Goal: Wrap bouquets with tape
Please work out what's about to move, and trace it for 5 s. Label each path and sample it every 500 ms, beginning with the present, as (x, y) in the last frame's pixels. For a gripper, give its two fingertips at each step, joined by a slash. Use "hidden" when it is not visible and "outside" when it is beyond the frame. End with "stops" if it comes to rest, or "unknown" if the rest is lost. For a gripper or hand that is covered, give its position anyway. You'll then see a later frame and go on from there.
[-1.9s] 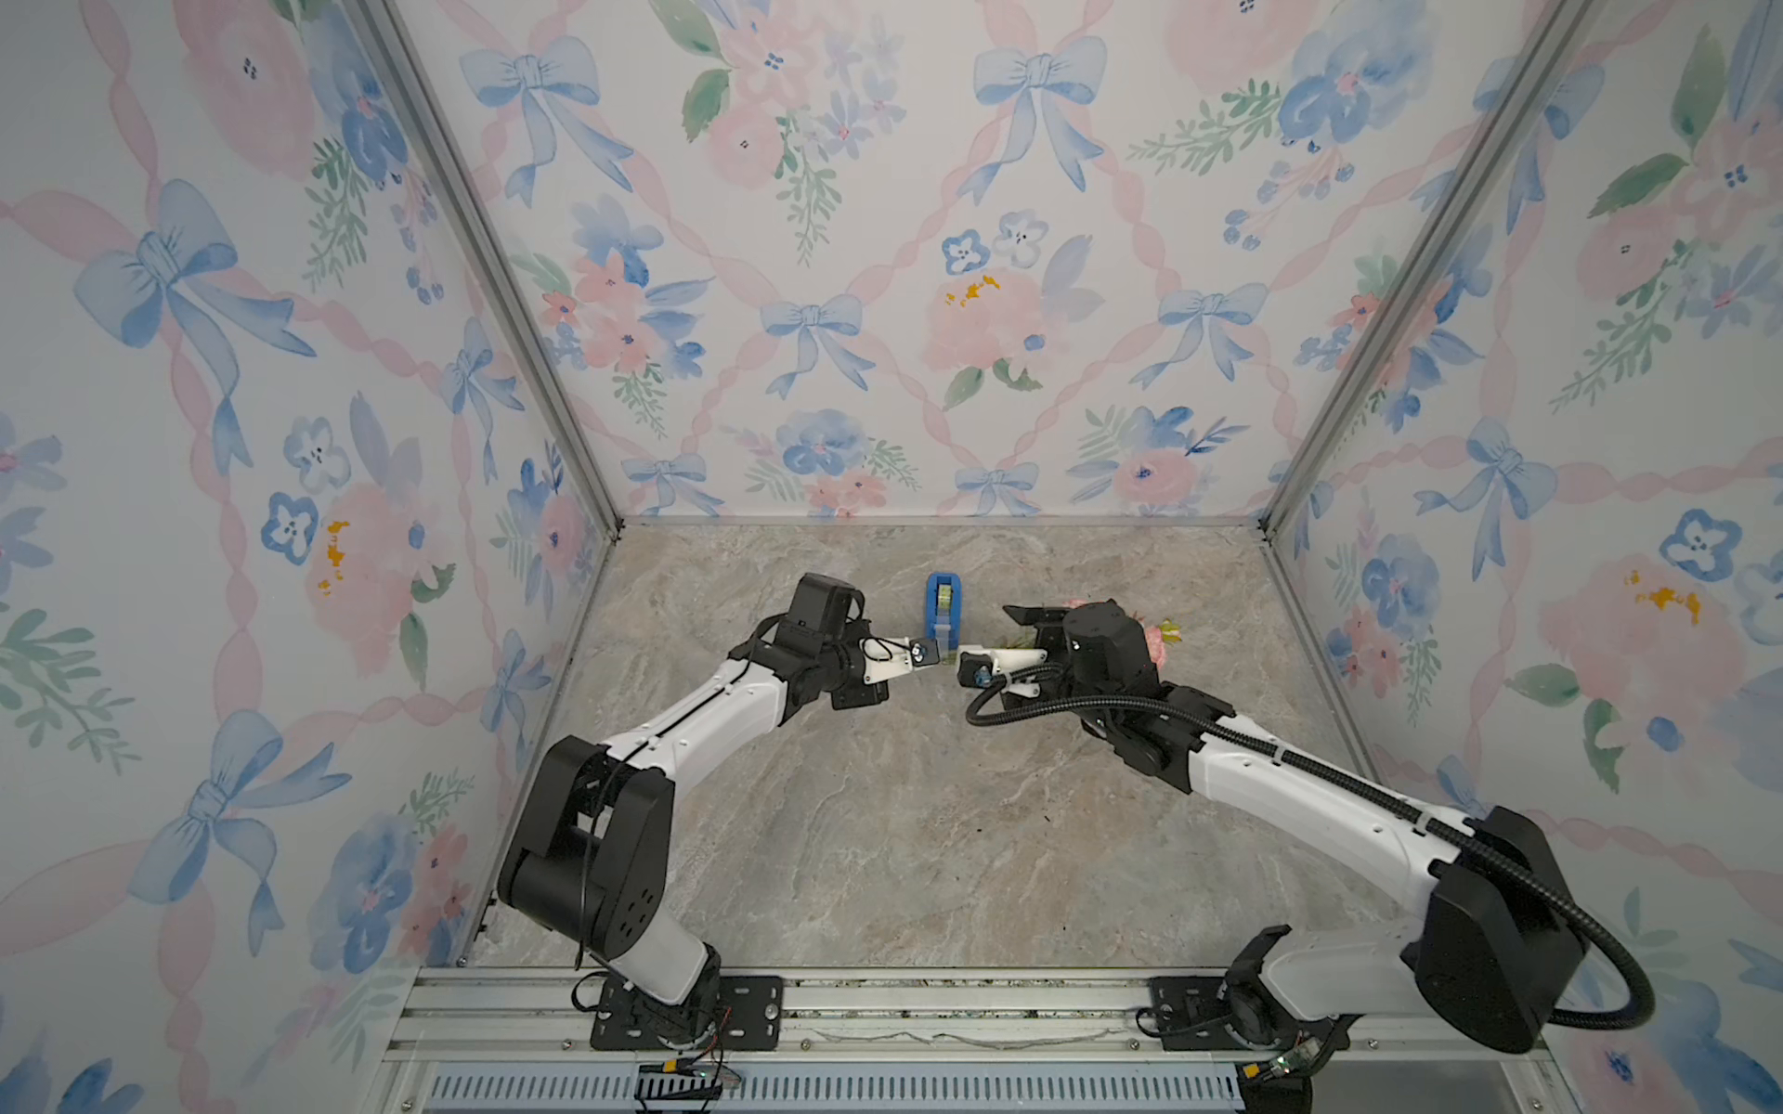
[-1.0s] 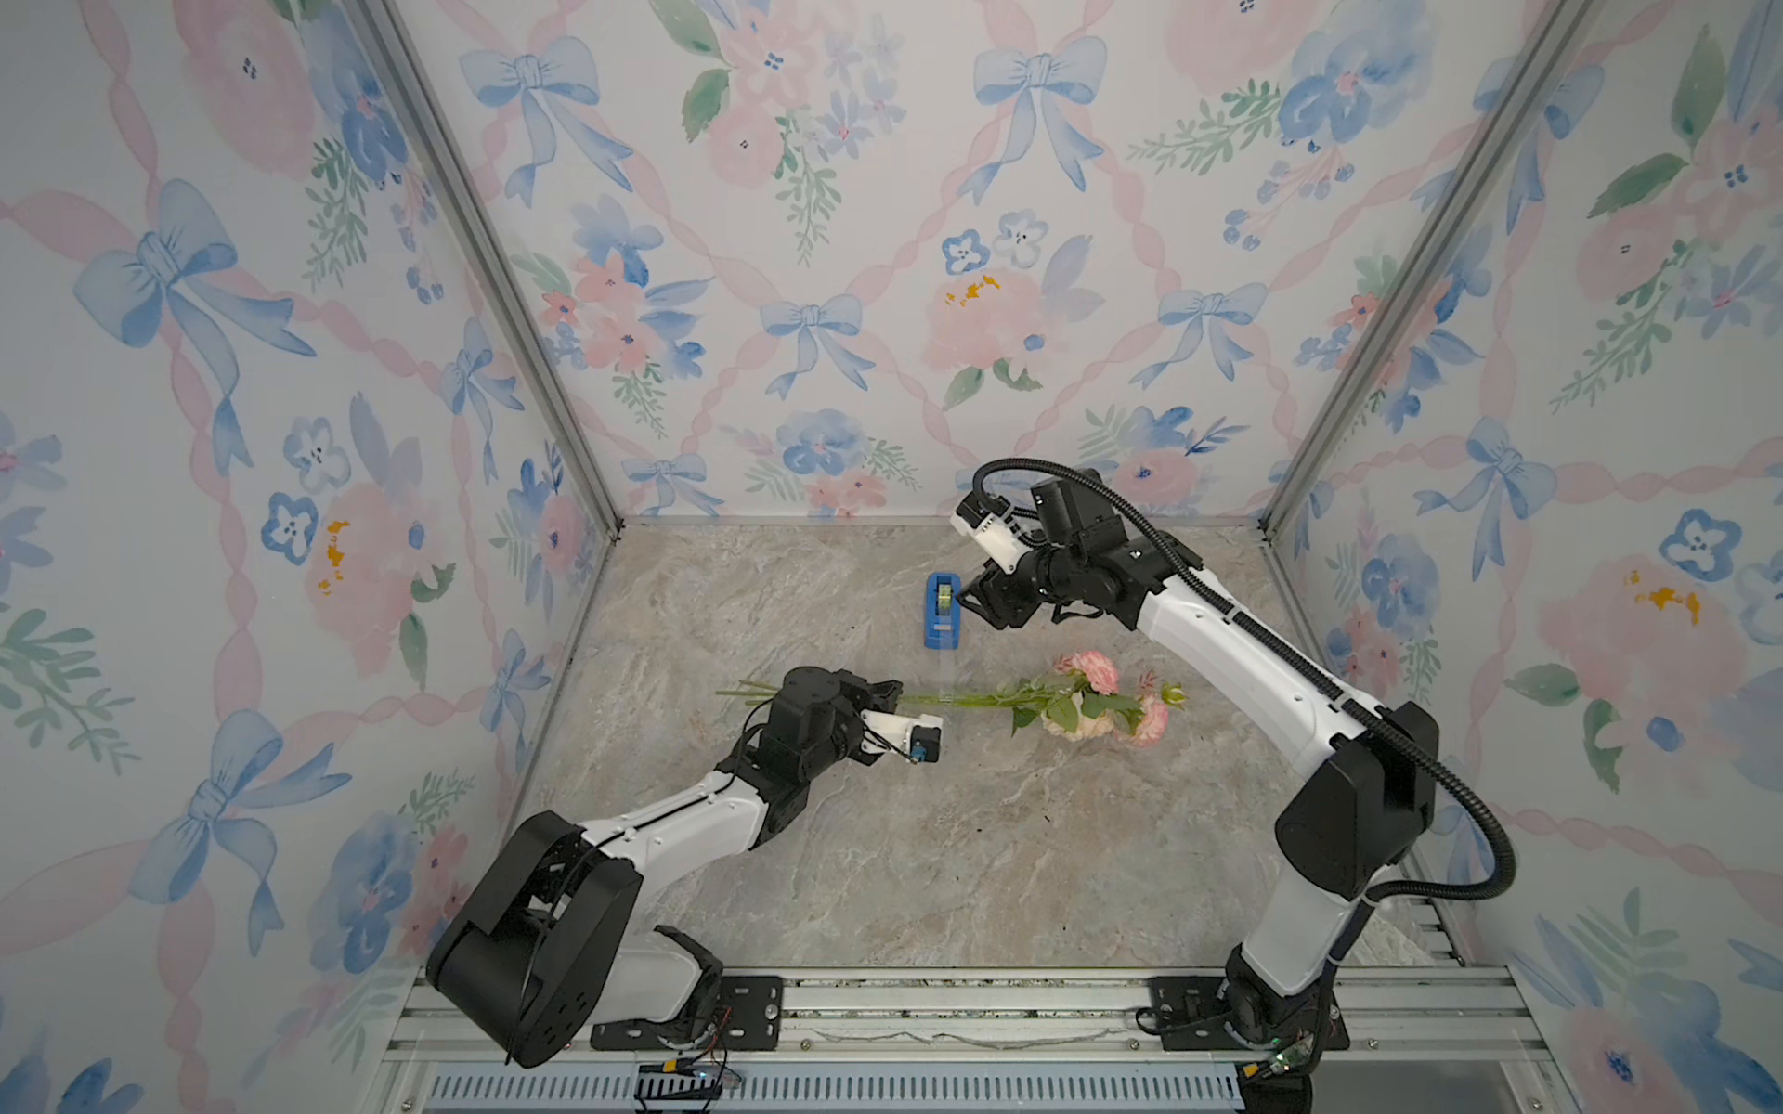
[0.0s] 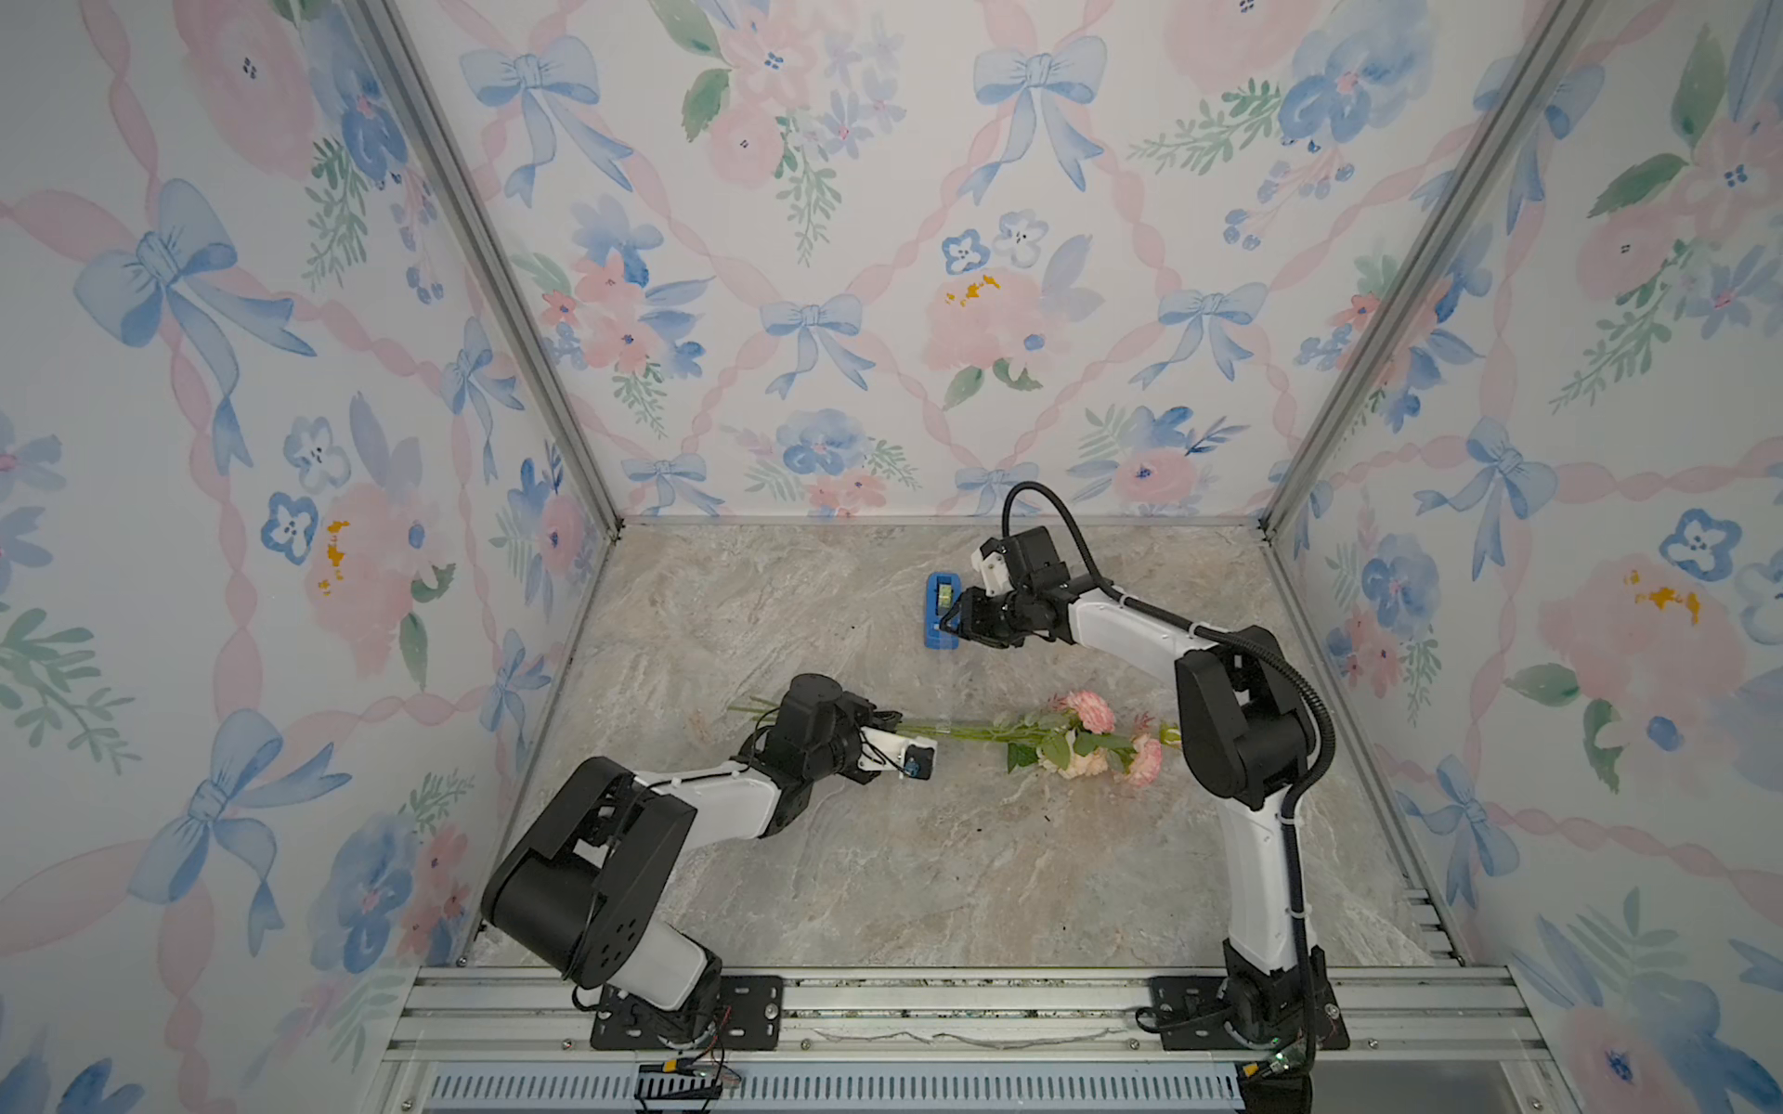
pink flower bouquet: (997, 732) (995, 730) (992, 727) (995, 727) (1008, 643) (983, 576) (983, 561) (1000, 574) (1007, 576) (997, 569) (980, 555)
robot's left gripper: (898, 717)/(897, 719) (897, 716)/(896, 718) (894, 713)/(894, 716) (895, 711)/(895, 713) (894, 666)/(894, 668) (873, 641)/(875, 643) (885, 645)/(887, 647) (895, 660)/(897, 663) (901, 664)/(903, 666) (897, 652)/(899, 654) (885, 646)/(887, 648)
robot's right gripper: (942, 623)/(960, 629) (945, 637)/(954, 641) (943, 639)/(943, 639) (944, 662)/(945, 663) (1044, 469)/(1079, 478) (1181, 510)/(1270, 478) (1043, 764)/(1081, 687) (983, 733)/(1013, 665) (927, 696)/(946, 640) (917, 680)/(920, 668) (935, 692)/(935, 691)

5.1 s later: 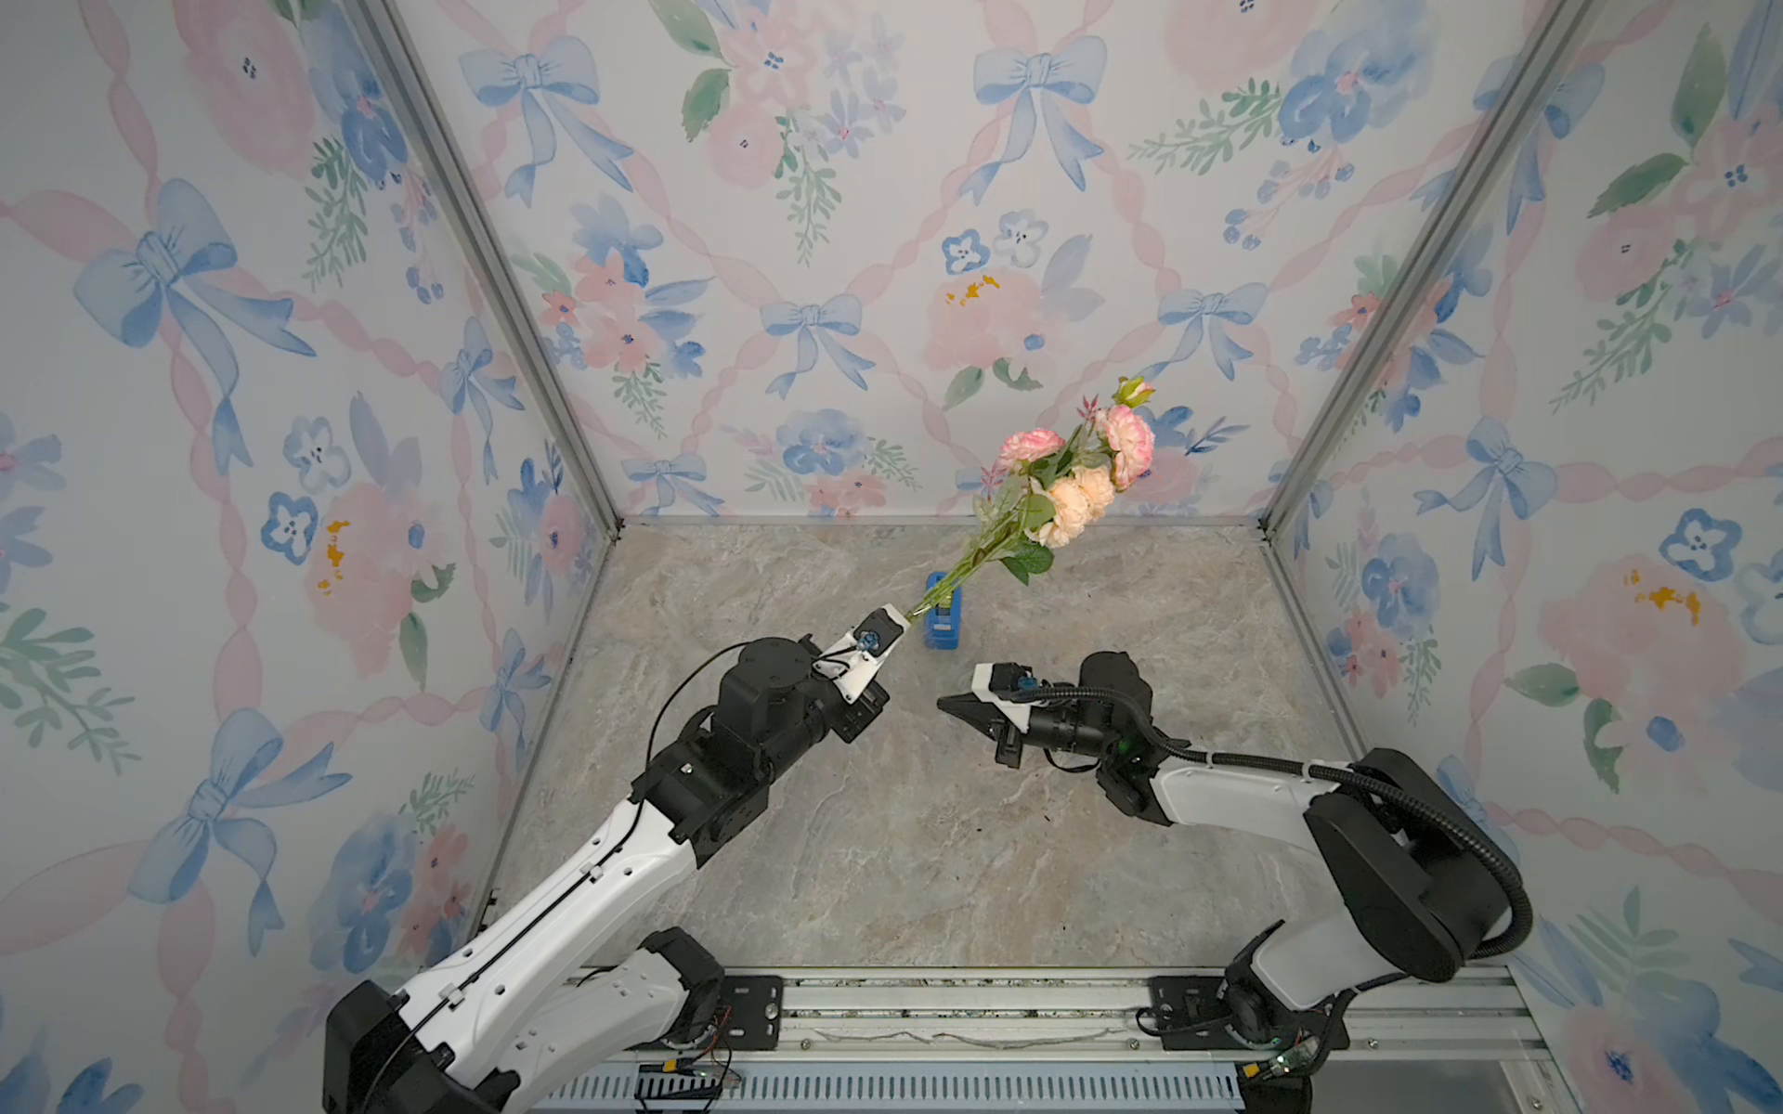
pink flower bouquet: (975, 551) (956, 557) (961, 579) (961, 602) (961, 625) (966, 643) (987, 641) (998, 627) (1006, 604) (1003, 582) (1008, 579)
robot's left gripper: (881, 641)/(883, 643) (859, 639)/(861, 641) (862, 646)/(863, 648) (870, 663)/(871, 665) (890, 663)/(891, 665) (885, 666)/(886, 668) (890, 677)/(891, 680) (898, 675)/(899, 678) (898, 666)/(900, 668) stops
robot's right gripper: (940, 703)/(940, 702) (947, 694)/(947, 692) (949, 627)/(949, 626) (933, 593)/(933, 592) (918, 595)/(919, 594) (912, 600)/(934, 575) (976, 457)/(1026, 425) (1075, 478)/(1143, 437) (1041, 745)/(1074, 667) (969, 721)/(994, 656) (950, 670)/(961, 641)

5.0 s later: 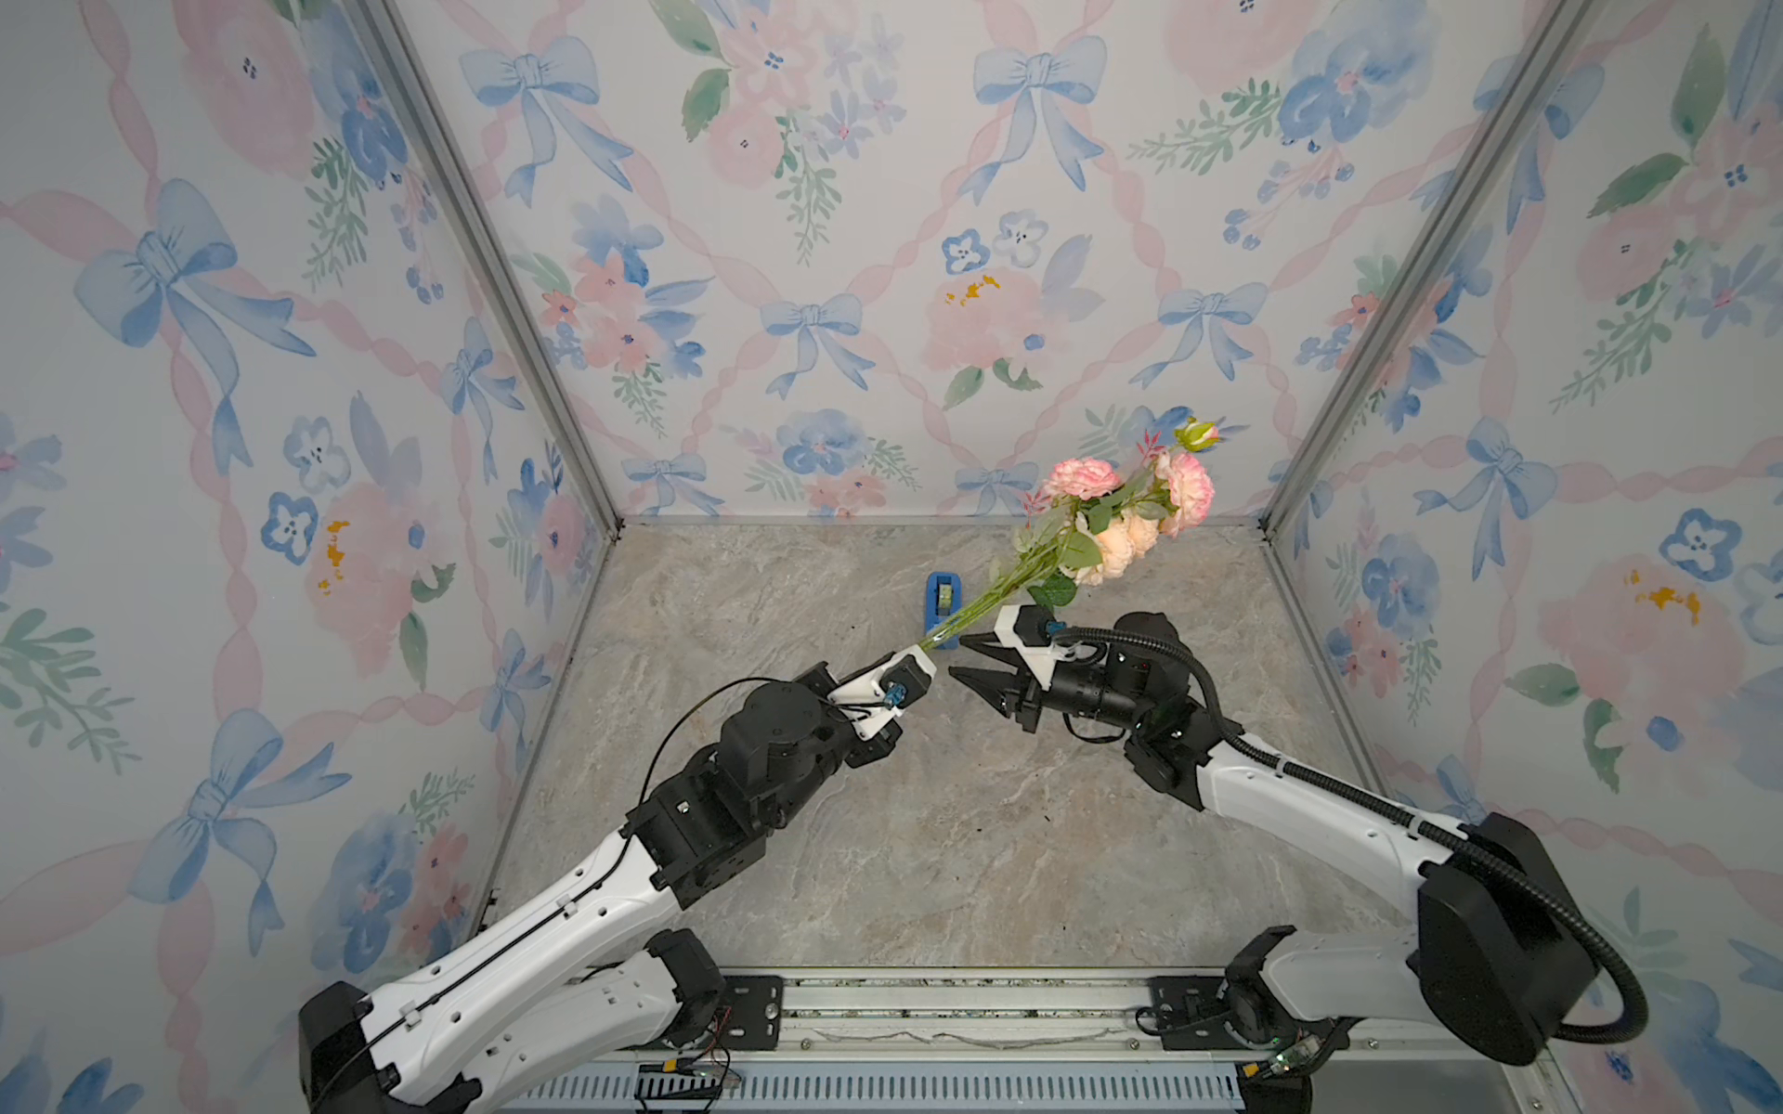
pink flower bouquet: (1008, 579) (987, 584) (988, 603) (984, 638) (1003, 645) (1028, 650) (1047, 618) (1044, 613) (1040, 615) (1030, 629) (1016, 620)
robot's left gripper: (892, 656)/(894, 659) (878, 651)/(880, 653) (877, 659)/(878, 661) (884, 674)/(885, 677) (894, 683)/(896, 686) (916, 696)/(918, 699) (923, 681)/(925, 683) (921, 680)/(923, 682) (919, 678)/(921, 681) (901, 676)/(902, 678) (903, 672)/(904, 674)
robot's right gripper: (950, 670)/(961, 641) (951, 680)/(951, 679) (928, 620)/(930, 617) (911, 603)/(919, 596) (920, 486)/(947, 462) (1077, 608)/(1132, 551) (1006, 783)/(1036, 703) (961, 705)/(991, 648) (969, 674)/(970, 672) (967, 714)/(967, 713) (955, 681)/(956, 680)

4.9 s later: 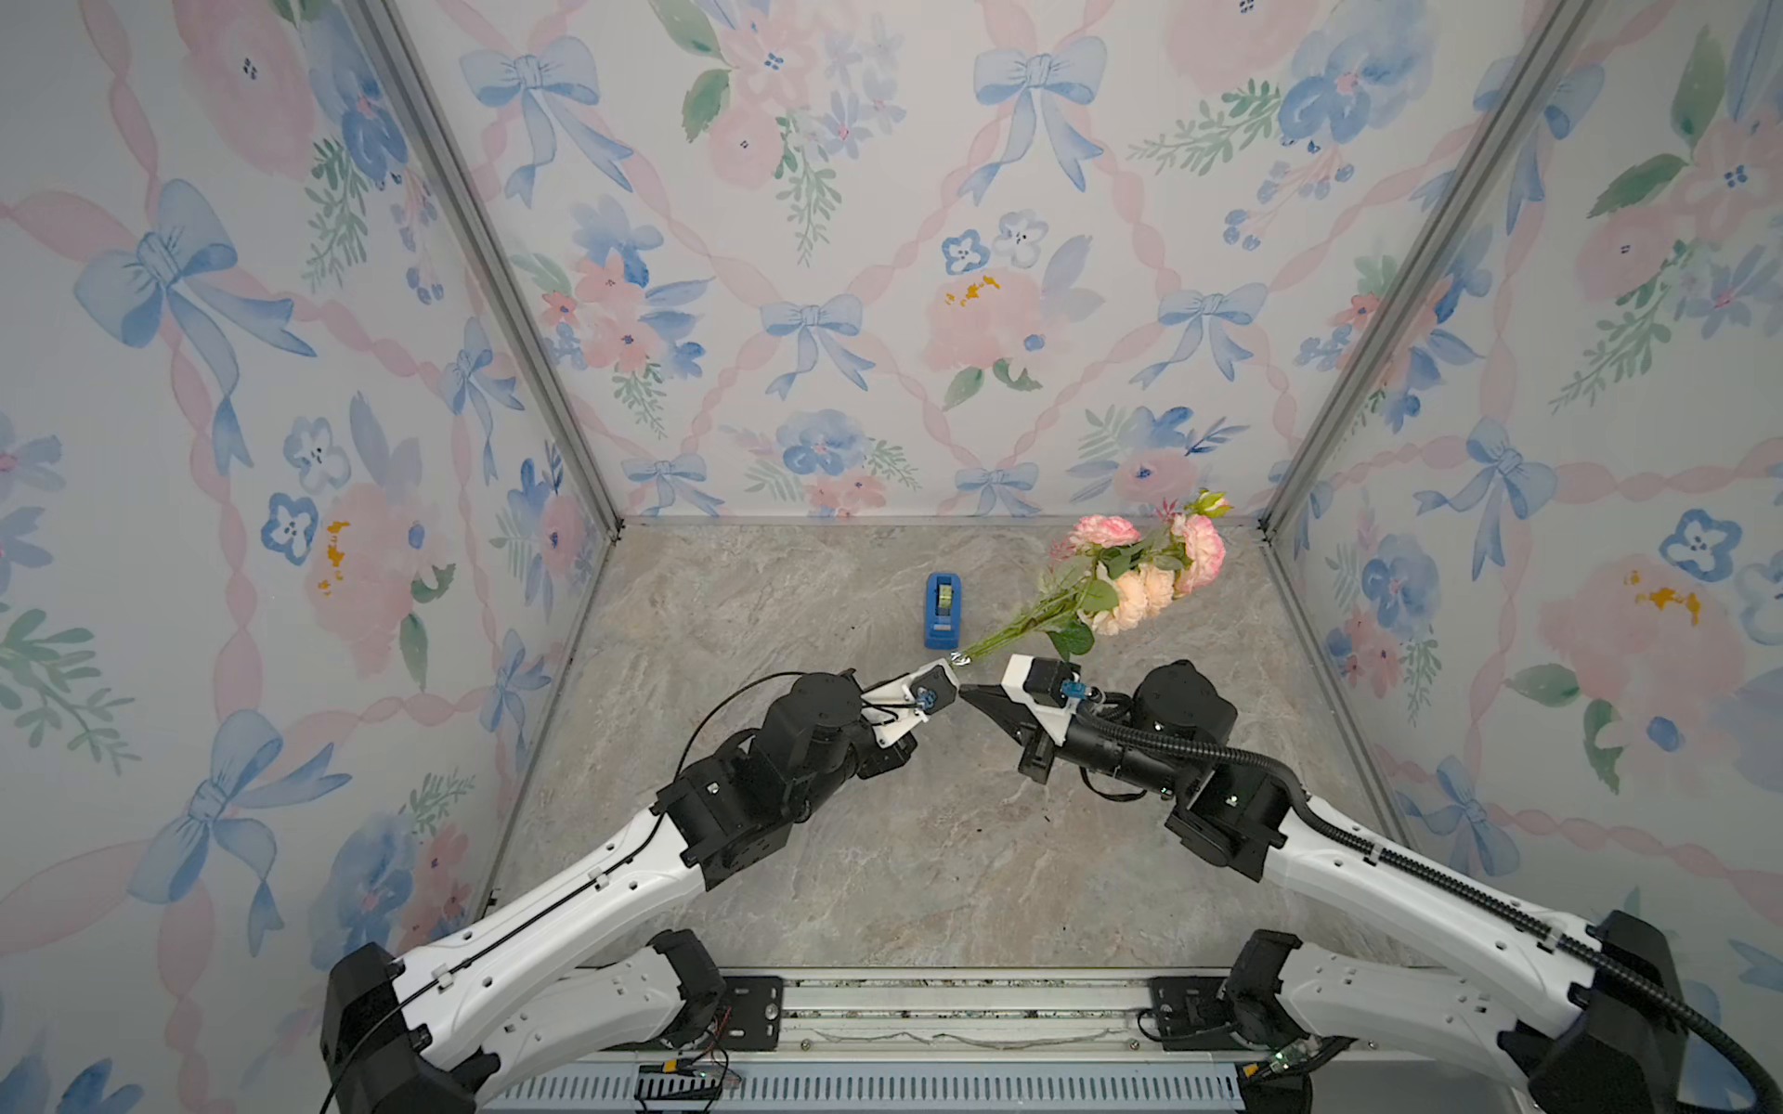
pink flower bouquet: (1020, 621) (988, 615) (974, 590) (1006, 579) (1066, 585) (1084, 585) (1089, 582) (1046, 546) (998, 513) (963, 499) (935, 487)
robot's left gripper: (904, 676)/(905, 678) (874, 660)/(875, 662) (869, 660)/(871, 662) (891, 660)/(893, 662) (946, 680)/(948, 682) (956, 687)/(957, 690) (953, 679)/(955, 682) (934, 653)/(936, 656) (901, 609)/(904, 611) (874, 612)/(877, 613) (853, 603)/(856, 605)
robot's right gripper: (960, 692)/(960, 691) (916, 630)/(917, 629) (955, 544)/(995, 524) (1041, 609)/(1095, 564) (1000, 710)/(1034, 647) (968, 682)/(991, 595) (967, 679)/(980, 612) (966, 642)/(973, 613) (931, 596)/(939, 574) (903, 541)/(911, 532) (936, 560)/(960, 541)

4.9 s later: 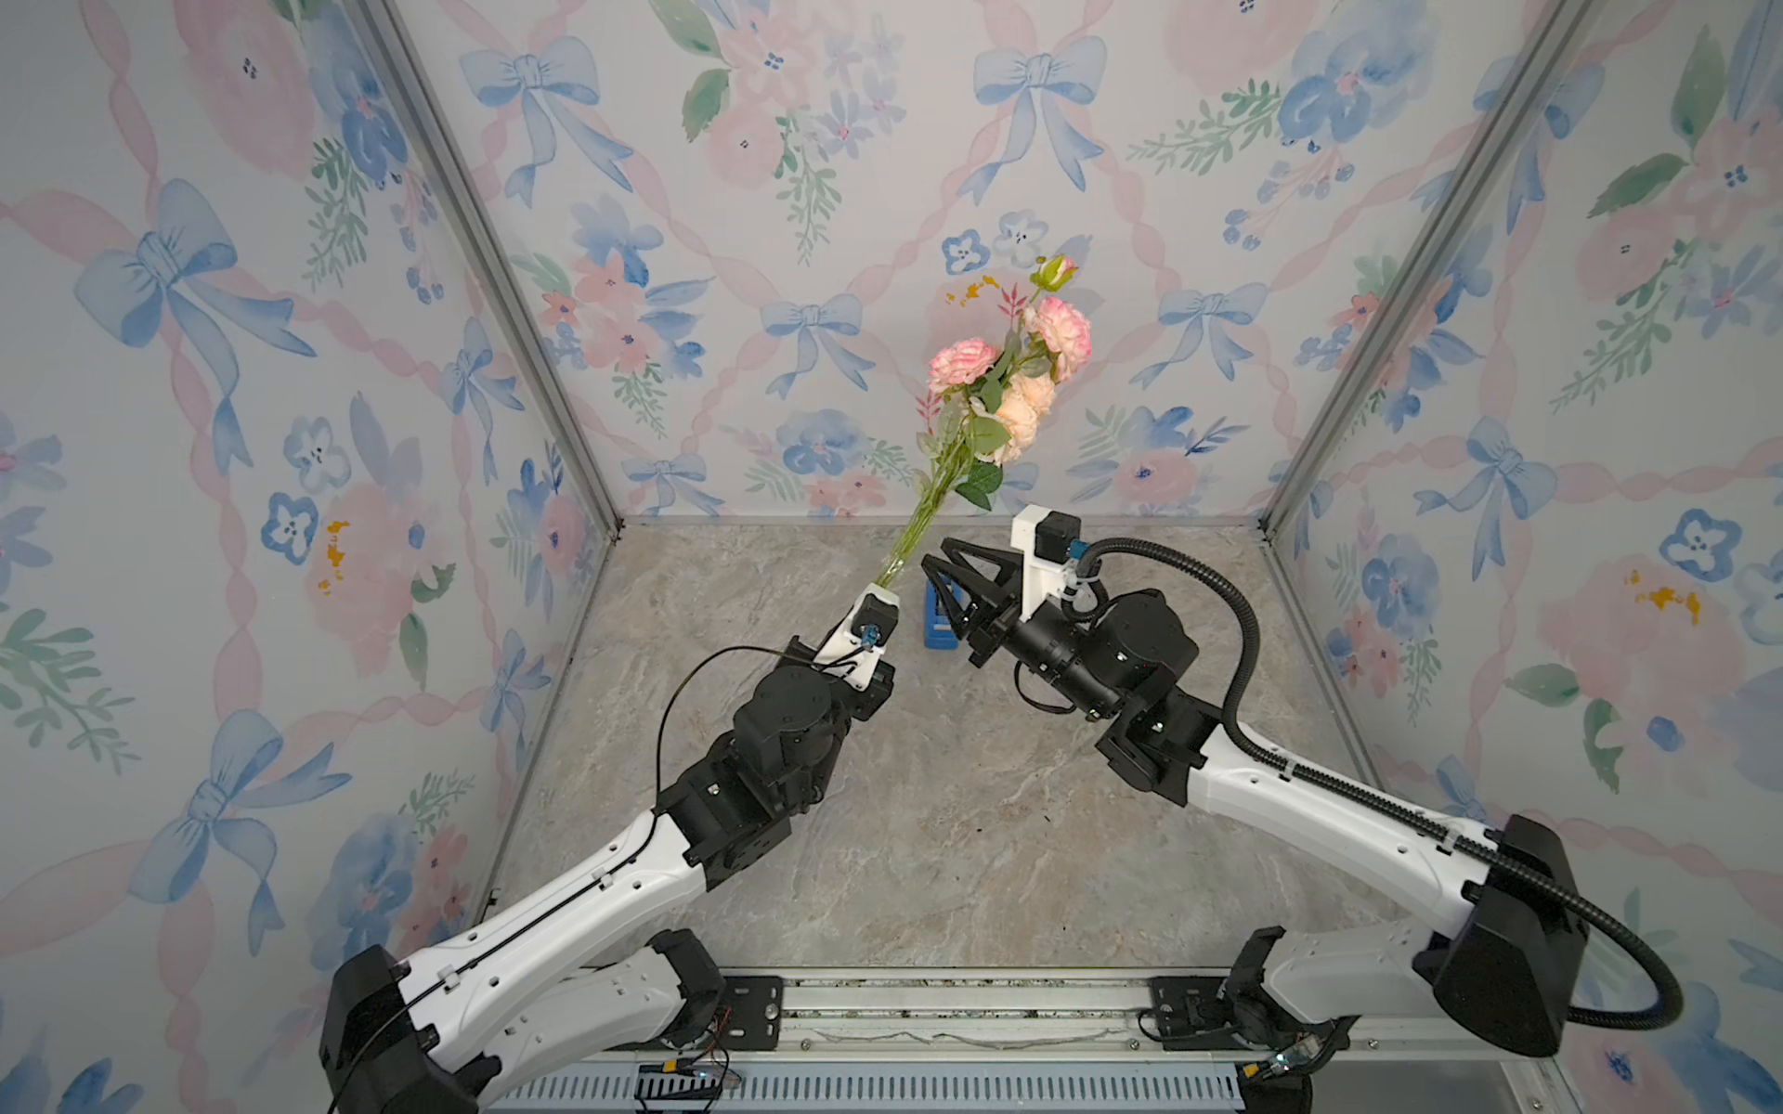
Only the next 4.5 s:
pink flower bouquet: (936, 487) (927, 485) (936, 499) (1044, 570) (1122, 659) (1137, 699) stops
robot's left gripper: (858, 605)/(861, 606) (854, 606)/(856, 608) (850, 614)/(853, 615) (815, 596)/(879, 626) (800, 601)/(863, 621) (766, 601)/(844, 618) (671, 655)/(742, 636) (661, 676)/(730, 658) (688, 681)/(758, 673) (682, 680)/(754, 670)
robot's right gripper: (925, 559)/(944, 543) (883, 585)/(913, 566) (861, 552)/(877, 545) (933, 548)/(936, 548) (1119, 674)/(1122, 675) (1123, 685)/(1168, 695) (1175, 646)/(1243, 655) (1171, 686)/(1234, 697) (1150, 666)/(1217, 671) (1152, 667)/(1219, 671)

